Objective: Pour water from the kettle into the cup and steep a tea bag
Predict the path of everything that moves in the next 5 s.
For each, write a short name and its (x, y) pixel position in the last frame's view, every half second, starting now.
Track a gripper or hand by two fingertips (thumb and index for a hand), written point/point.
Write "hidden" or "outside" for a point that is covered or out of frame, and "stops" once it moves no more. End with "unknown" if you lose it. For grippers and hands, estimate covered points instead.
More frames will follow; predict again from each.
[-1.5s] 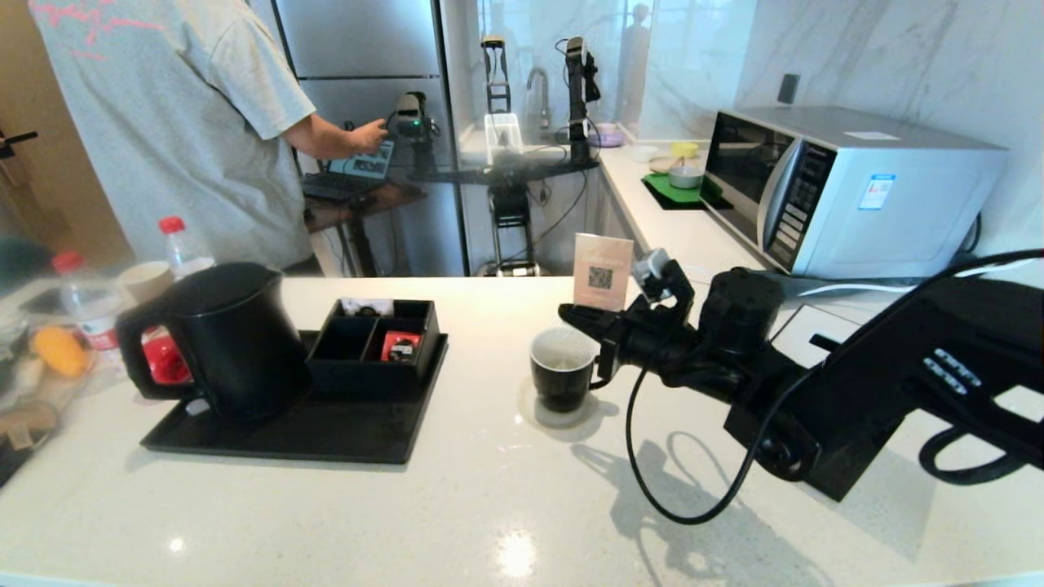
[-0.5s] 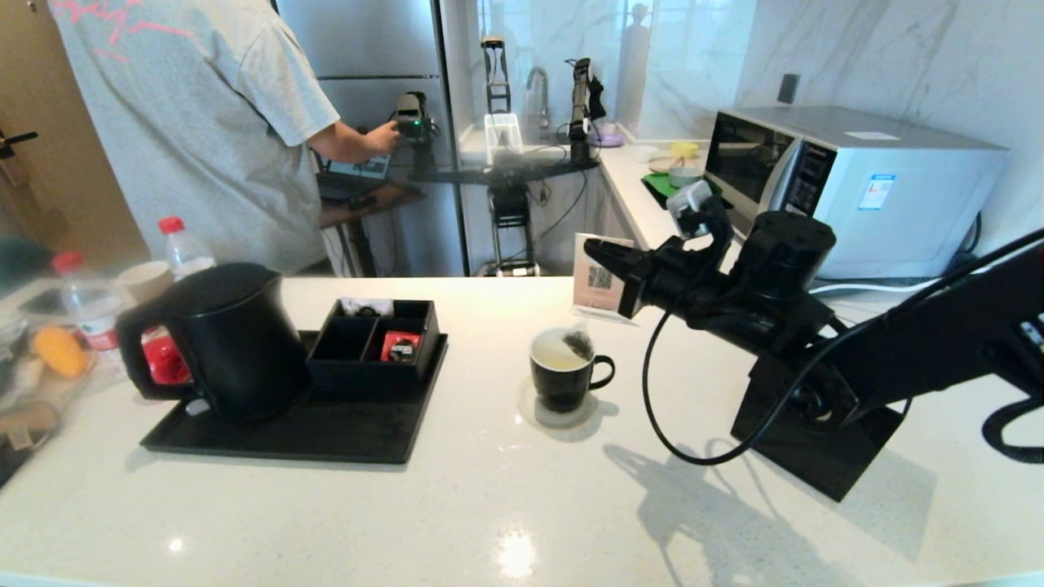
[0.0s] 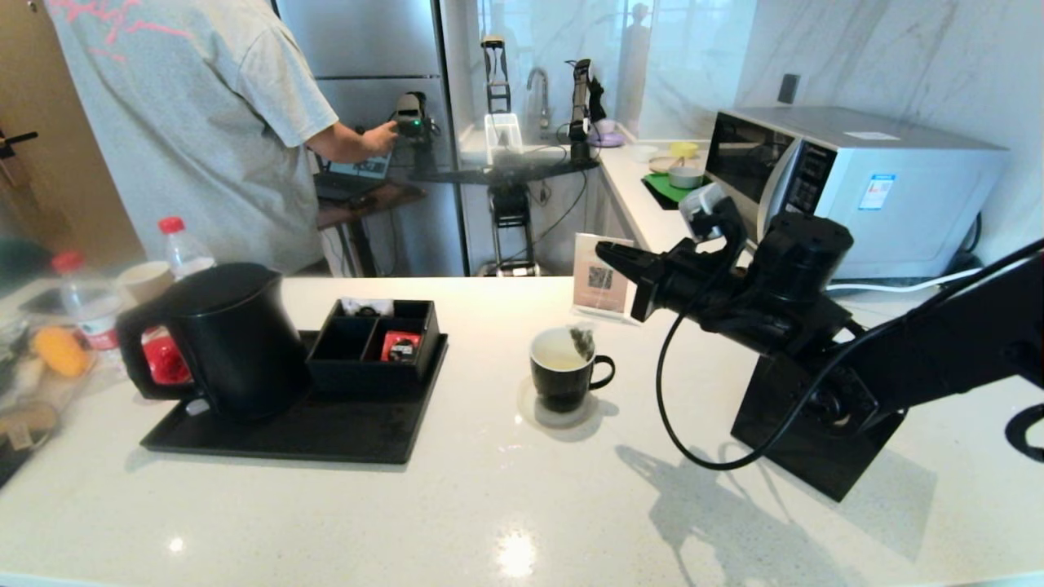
tea bag: (582, 341) (623, 316) (667, 295) (727, 293) (798, 292) (842, 303) (851, 313) (858, 324) (860, 334) (857, 342) (854, 351)
person's right hand: (395, 122)/(398, 132) (362, 117)/(370, 128) (333, 112)/(344, 124) (324, 111)/(334, 122) (329, 109)/(339, 117) (328, 103)/(336, 111) (338, 104)/(347, 111) (349, 105)/(358, 111) (351, 105)/(362, 111) (346, 104)/(359, 110) (340, 103)/(356, 109)
robot's right gripper: (591, 244)/(592, 243) (599, 218)/(600, 218) (655, 176)/(656, 175) (730, 169)/(731, 169) (822, 172)/(823, 172) (876, 171)/(878, 171) (899, 199)/(901, 199) (907, 197)/(909, 197) (892, 194)/(894, 194) (887, 205)/(889, 205) (881, 240)/(883, 240)

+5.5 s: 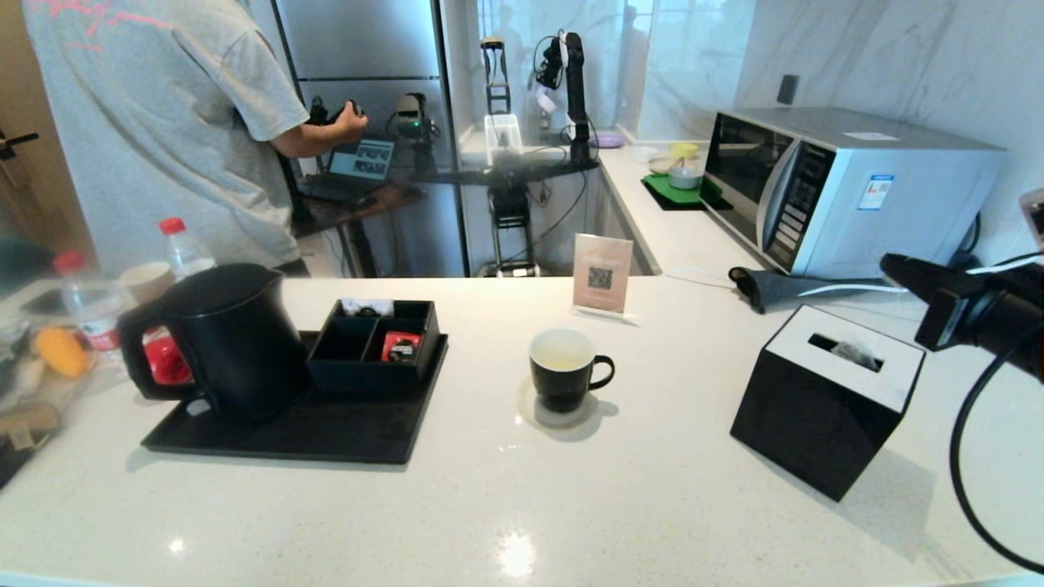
person's right hand: (351, 103)/(367, 117) (361, 110)/(375, 128) (374, 116)/(383, 137) (380, 125)/(386, 143) (383, 126)/(387, 142) (382, 122)/(385, 139) (380, 121)/(383, 139) (381, 122)/(384, 140) (382, 117)/(391, 136) (360, 105)/(378, 115) (362, 110)/(381, 117)
robot's right gripper: (873, 260)/(875, 260) (866, 287)/(868, 287) (844, 292)/(892, 280) (865, 287)/(938, 275) (878, 316)/(962, 304) (880, 378)/(968, 367) (873, 428)/(959, 416) (868, 449)/(951, 436) (857, 486)/(937, 469) (826, 501)/(898, 474) (811, 482)/(877, 454)

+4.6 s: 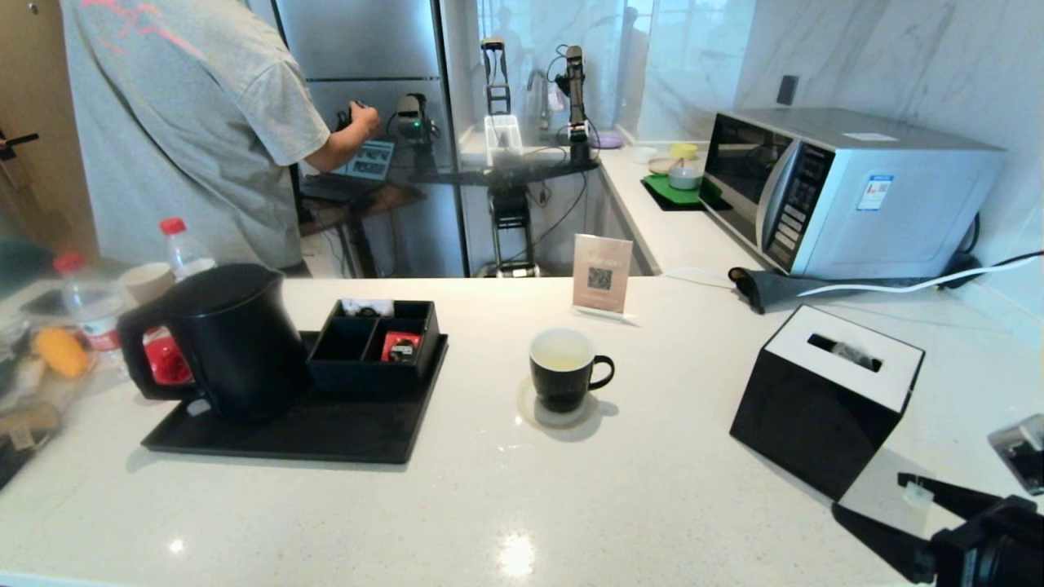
person's right hand: (356, 103)/(375, 111) (363, 112)/(383, 119) (373, 116)/(390, 125) (379, 118)/(393, 129) (377, 119)/(393, 129) (364, 116)/(383, 122) (349, 116)/(370, 120) (349, 120)/(368, 130) (357, 113)/(365, 128) (364, 125)/(365, 140) (365, 132)/(365, 145)
robot's right gripper: (820, 505)/(889, 474) (810, 468)/(876, 444) (811, 407)/(874, 398) (821, 359)/(876, 368) (831, 309)/(880, 328) (841, 271)/(887, 297) (857, 223)/(893, 263) (862, 264)/(905, 302) (879, 317)/(937, 350) (878, 363)/(942, 390) (885, 359)/(941, 399)

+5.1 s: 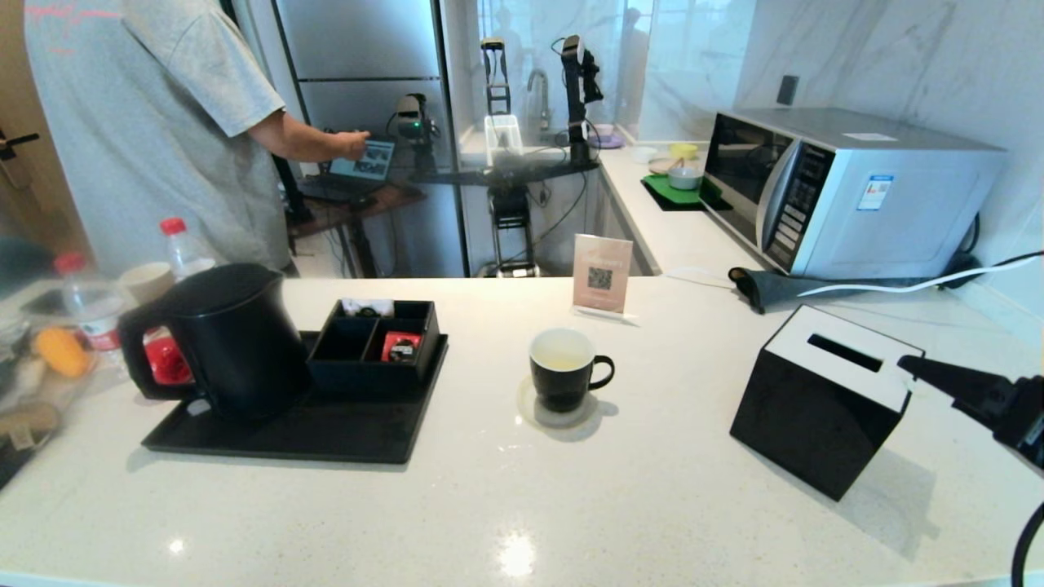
person's right hand: (365, 132)/(365, 145) (356, 140)/(359, 153) (347, 138)/(351, 151) (349, 142)/(352, 156) (355, 144)/(357, 159) (360, 149)/(360, 164) (363, 155)/(362, 168) (365, 157)/(363, 170) stops
robot's right gripper: (886, 358)/(942, 399) (896, 339)/(944, 391) (914, 298)/(945, 367) (906, 252)/(943, 327) (890, 266)/(952, 331) (906, 307)/(984, 364) (967, 405)/(1006, 429) (971, 458)/(973, 459) (945, 412)/(947, 414) (925, 400)/(927, 401) (914, 393)/(915, 394)

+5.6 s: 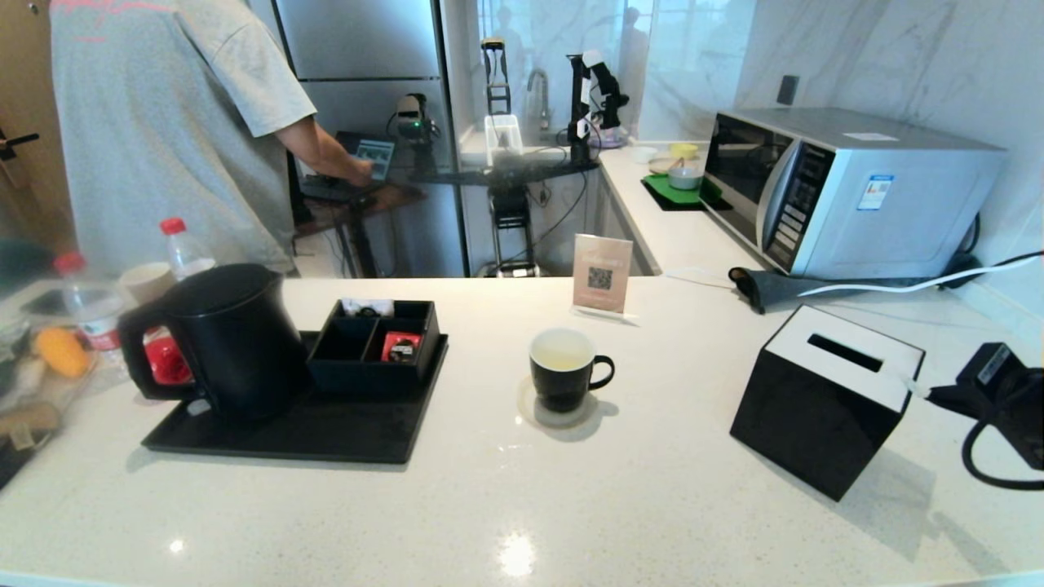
person's right hand: (372, 163)/(369, 174) (373, 163)/(370, 174) (374, 161)/(370, 173) (374, 157)/(370, 170) (367, 146)/(367, 159) (355, 129)/(360, 142) (349, 123)/(356, 135) (347, 123)/(355, 132) (345, 119)/(353, 126) (343, 113)/(352, 119) (343, 110)/(351, 117)
robot's right gripper: (910, 392)/(912, 393) (911, 395)/(912, 396) (912, 393)/(913, 395) (913, 391)/(915, 392) (914, 380)/(916, 381) (906, 370)/(907, 372) (897, 353)/(898, 355) (903, 360)/(904, 362) (918, 386)/(920, 387) (915, 399)/(917, 401) (904, 401)/(905, 402)

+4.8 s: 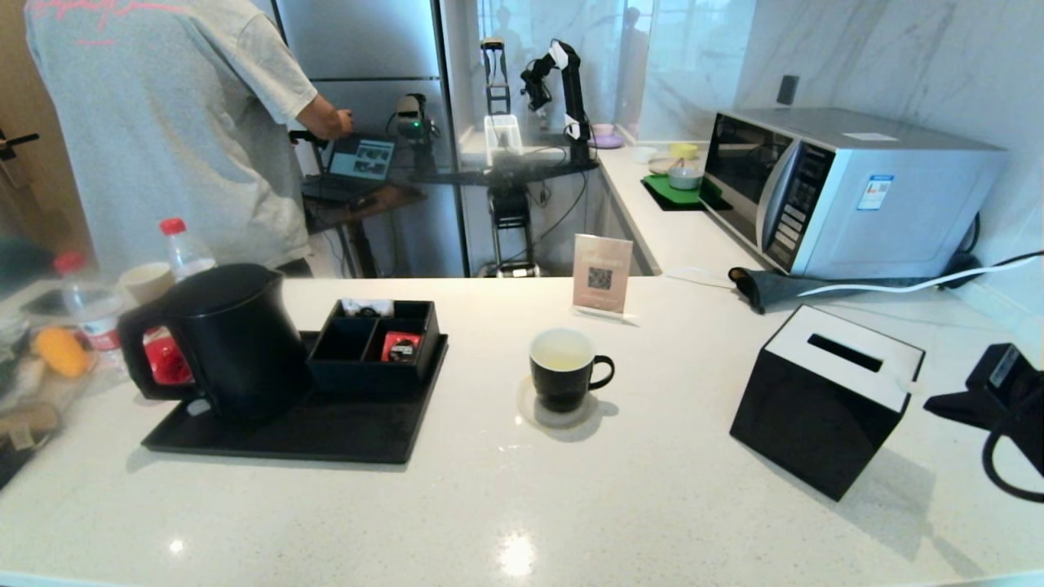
person's right hand: (343, 111)/(351, 117) (344, 109)/(352, 116) (345, 109)/(353, 116) (347, 111)/(356, 117) (349, 109)/(359, 116) (349, 117)/(359, 125) (350, 118)/(360, 126) (358, 115)/(366, 125) (371, 115)/(377, 127) (381, 119)/(387, 130) (387, 121)/(393, 132)
robot's right gripper: (910, 401)/(911, 402) (896, 392)/(898, 393) (894, 388)/(895, 389) (897, 377)/(898, 379) (897, 372)/(898, 373) (884, 368)/(885, 369) (875, 370)/(877, 371) (864, 366)/(866, 367) (854, 345)/(855, 347) (861, 350)/(862, 351) (870, 369)/(872, 370)

